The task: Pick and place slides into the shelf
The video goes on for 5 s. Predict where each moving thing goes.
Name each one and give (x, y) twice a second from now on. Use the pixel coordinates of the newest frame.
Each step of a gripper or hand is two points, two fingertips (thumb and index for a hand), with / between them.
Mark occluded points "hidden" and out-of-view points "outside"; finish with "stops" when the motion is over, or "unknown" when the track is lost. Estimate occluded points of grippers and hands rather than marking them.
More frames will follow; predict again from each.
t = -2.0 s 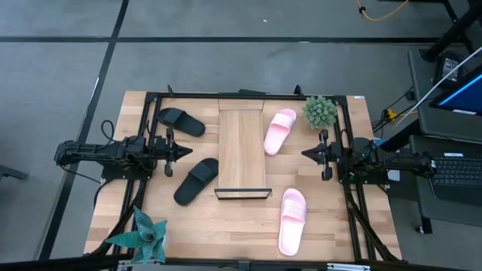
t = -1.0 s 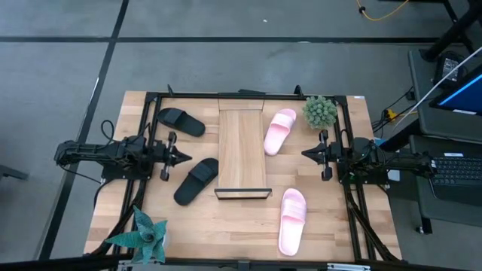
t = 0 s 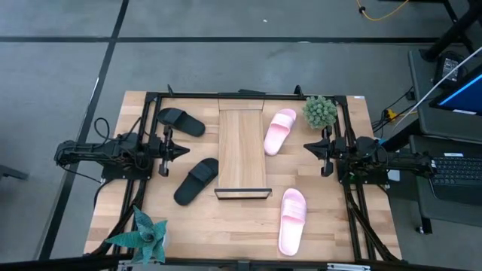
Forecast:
robot's left gripper: (190, 150)/(190, 150) (188, 135)/(188, 135) (186, 133)/(186, 133) (192, 148)/(192, 148) (197, 161)/(197, 161) (199, 172)/(199, 172) (196, 180)/(196, 180) (197, 179)/(197, 179) (199, 174)/(199, 174) (199, 172)/(199, 174) (198, 172)/(197, 179)

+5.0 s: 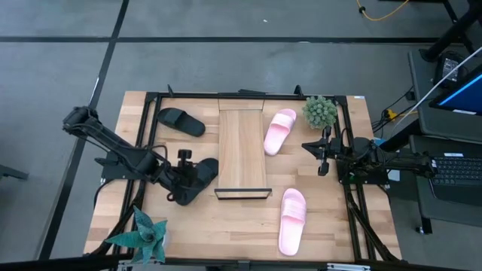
black slide sandal: (197, 181) (197, 181) (197, 181) (197, 181) (197, 180) (197, 180) (197, 180) (192, 179) (186, 176) (188, 165) (194, 151)
robot's left gripper: (198, 172)/(197, 179) (196, 172)/(195, 180) (197, 171)/(195, 178) (197, 168)/(196, 175) (195, 168)/(194, 175) (196, 169)/(195, 174) (195, 171)/(195, 171) (187, 169)/(187, 169) (184, 163)/(184, 163) (184, 152)/(184, 152) (189, 140)/(189, 140)

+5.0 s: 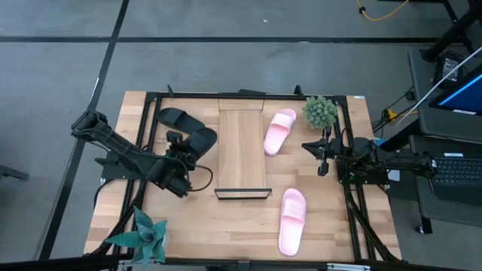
black slide sandal: (194, 151) (207, 149) (214, 143) (223, 135) (230, 131) (237, 126) (240, 125) (241, 122) (241, 117) stops
human hand: outside outside outside outside outside outside (191, 269)/(200, 268) (195, 269)/(205, 266) (200, 268)/(212, 260) (203, 267)/(216, 257) (204, 264)/(217, 253)
robot's left gripper: (189, 140)/(189, 140) (204, 137)/(204, 137) (214, 131)/(214, 131) (224, 122)/(224, 122) (233, 121)/(233, 121) (243, 115)/(243, 115) (244, 115)/(244, 115) (248, 115)/(248, 115) (246, 109)/(246, 109) stops

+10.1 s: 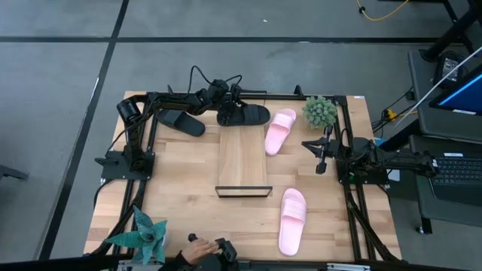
human hand: (209, 257)/(219, 245) (210, 259)/(221, 246) (211, 260)/(222, 247) (211, 260)/(222, 248) (211, 261)/(221, 249) (210, 263)/(219, 251) (209, 264)/(218, 252) (205, 267)/(214, 255) outside outside outside
robot's left gripper: (247, 106)/(245, 110) (247, 107)/(246, 111) (247, 108)/(245, 112) (247, 107)/(245, 111) (246, 106)/(244, 110) (245, 106)/(243, 110) (243, 107)/(241, 111) (242, 107)/(240, 111) (233, 103)/(231, 107) (216, 125)/(215, 130) (213, 137)/(213, 142)

